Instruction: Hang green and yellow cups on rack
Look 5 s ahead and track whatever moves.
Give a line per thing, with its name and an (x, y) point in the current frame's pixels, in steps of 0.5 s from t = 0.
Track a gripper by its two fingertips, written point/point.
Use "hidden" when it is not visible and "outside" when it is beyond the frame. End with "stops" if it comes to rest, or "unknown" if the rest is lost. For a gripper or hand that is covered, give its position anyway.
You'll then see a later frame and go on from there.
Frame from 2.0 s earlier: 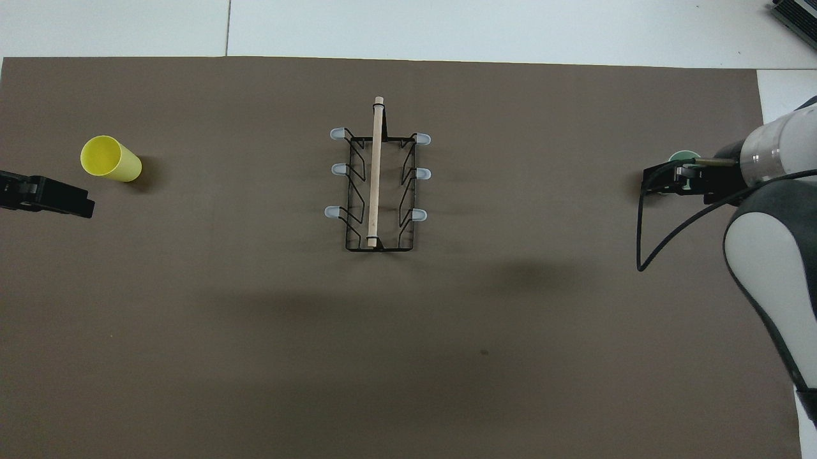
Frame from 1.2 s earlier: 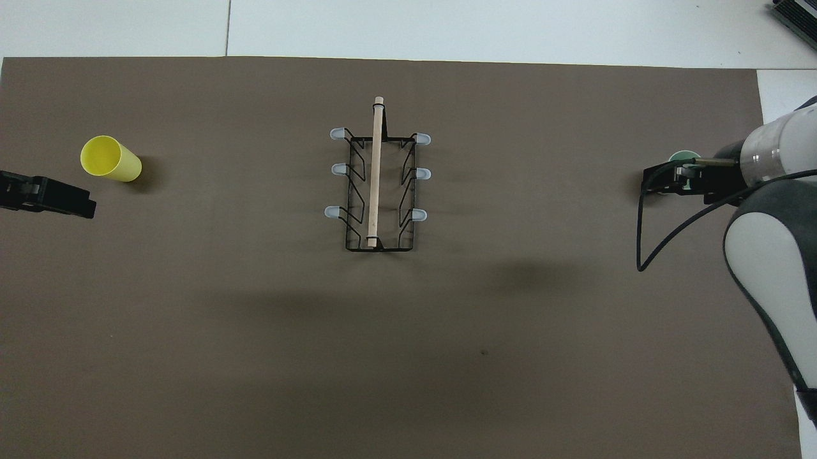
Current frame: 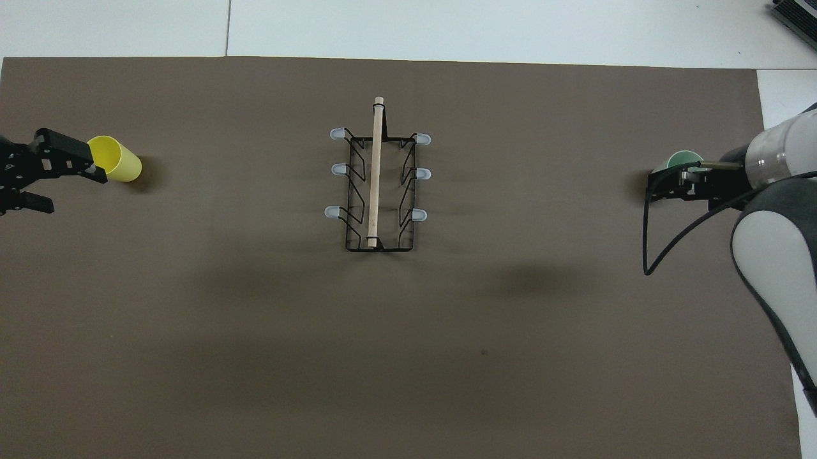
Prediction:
yellow cup: (111, 158) (111, 158) (111, 158) (111, 158) (111, 158) (112, 158) (113, 158) (122, 153) (140, 143) (154, 118) (177, 120)
robot's left gripper: (99, 176)/(49, 205) (92, 145)/(66, 191) (81, 125)/(73, 174) (57, 135)/(58, 179) (73, 150)/(79, 192) (86, 158)/(98, 200) (111, 149)/(132, 186) (120, 143)/(142, 180) (143, 131)/(155, 158) (154, 93)/(154, 126) (176, 93)/(164, 127)
robot's right gripper: (710, 203)/(651, 195) (696, 205)/(635, 203) (735, 180)/(682, 218) (694, 159)/(672, 212) (663, 157)/(674, 206) (630, 168)/(645, 211) (641, 157)/(660, 197) (659, 152)/(682, 189) (670, 148)/(693, 184) (678, 152)/(695, 179) (675, 148)/(691, 174)

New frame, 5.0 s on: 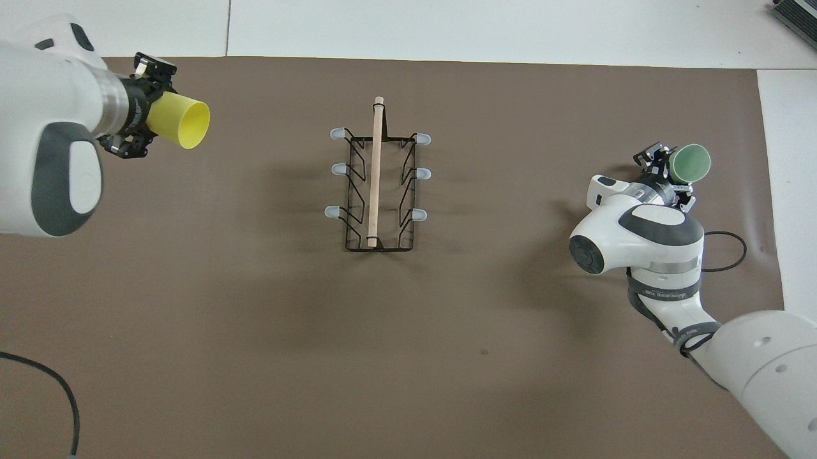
yellow cup: (177, 120) hidden (290, 180) (309, 191) (335, 211) hidden (341, 219) stops
pale green cup: (686, 166) (687, 157) (645, 166) (609, 178) (590, 196) (608, 198) (619, 196) (531, 188) (445, 192) (422, 204) (412, 212)
robot's left gripper: (174, 92)/(162, 126) (242, 123)/(219, 151) (299, 159)/(270, 182) (315, 170)/(287, 190) (350, 169)/(307, 202) (315, 133)/(263, 162) (228, 136)/(169, 153) (158, 164)/(96, 168) (102, 191)/(39, 189) (70, 209)/(1, 205) (73, 210)/(5, 207)
robot's right gripper: (675, 148)/(692, 175) (680, 137)/(692, 167) (655, 147)/(653, 183) (614, 160)/(604, 197) (583, 183)/(574, 222) (611, 182)/(606, 225) (601, 177)/(594, 221) (516, 168)/(503, 207) (439, 171)/(419, 207) (418, 184)/(400, 215) (409, 192)/(390, 222)

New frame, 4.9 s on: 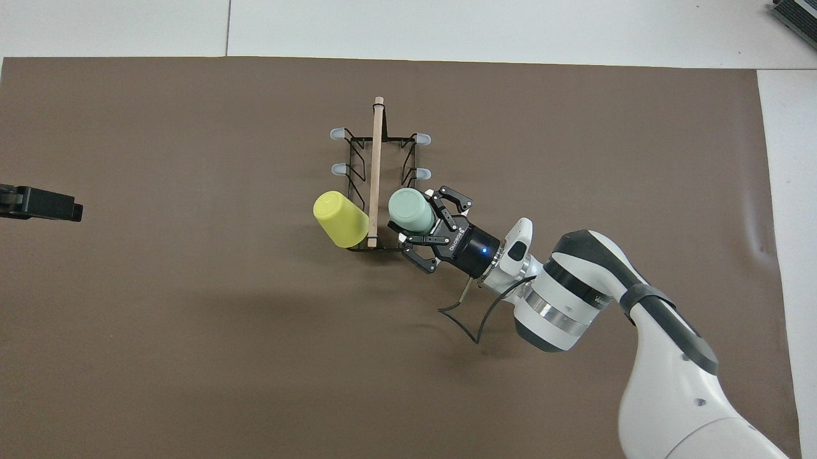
robot's right gripper: (408, 191)/(389, 221) (418, 191)/(393, 232) (421, 193)/(397, 234) (447, 179)/(422, 226) (526, 161)/(508, 211) (581, 153)/(572, 206) (642, 164)/(639, 218) (693, 149)/(671, 199) (714, 176)/(670, 204) (720, 192)/(667, 204) (725, 193)/(666, 199)

